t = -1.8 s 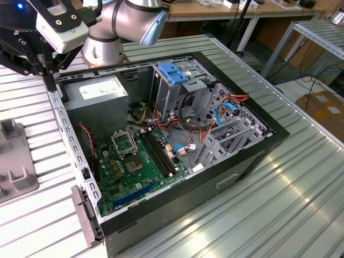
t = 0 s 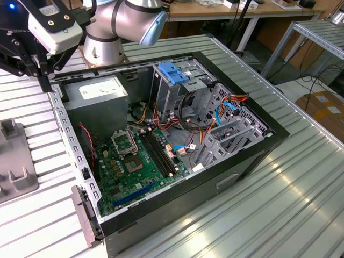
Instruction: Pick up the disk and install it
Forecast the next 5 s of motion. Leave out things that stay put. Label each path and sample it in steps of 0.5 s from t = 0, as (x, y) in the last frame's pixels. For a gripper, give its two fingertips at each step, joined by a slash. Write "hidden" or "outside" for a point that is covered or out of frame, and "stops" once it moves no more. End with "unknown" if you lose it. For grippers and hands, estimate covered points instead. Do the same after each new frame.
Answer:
gripper: (48, 91)/(48, 91) (47, 91)/(47, 91) (46, 91)/(46, 91) (44, 92)/(44, 92) (43, 92)/(43, 92) (42, 92)/(41, 92) (40, 92)/(40, 93) (38, 93)/(38, 93) (37, 93)/(37, 93) (36, 93)/(36, 93) (34, 94)/(34, 94)

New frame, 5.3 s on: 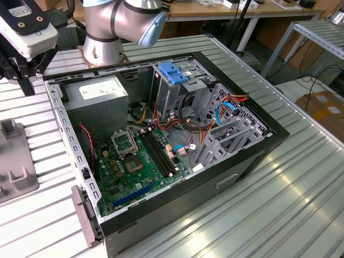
gripper: (33, 94)/(33, 94) (27, 95)/(27, 95) (25, 96)/(25, 96) (24, 96)/(24, 96) (23, 96)/(23, 96) (21, 97)/(21, 97) (20, 97)/(20, 97) (19, 97)/(18, 97) (17, 97)/(17, 98) stops

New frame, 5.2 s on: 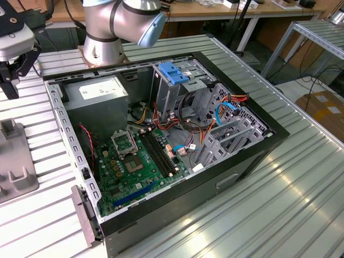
gripper: (15, 98)/(15, 98) (14, 98)/(14, 98) (13, 98)/(13, 98) (12, 99)/(12, 99) (11, 99)/(11, 99) (10, 99)/(10, 99) (9, 99)/(9, 99) (8, 99)/(8, 100) (7, 100)/(7, 100) stops

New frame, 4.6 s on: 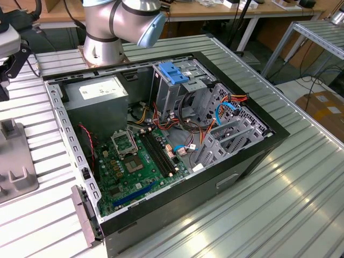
gripper: (6, 100)/(6, 100) (5, 100)/(5, 100) (3, 101)/(3, 101) (0, 101)/(0, 101) outside outside outside outside outside outside outside

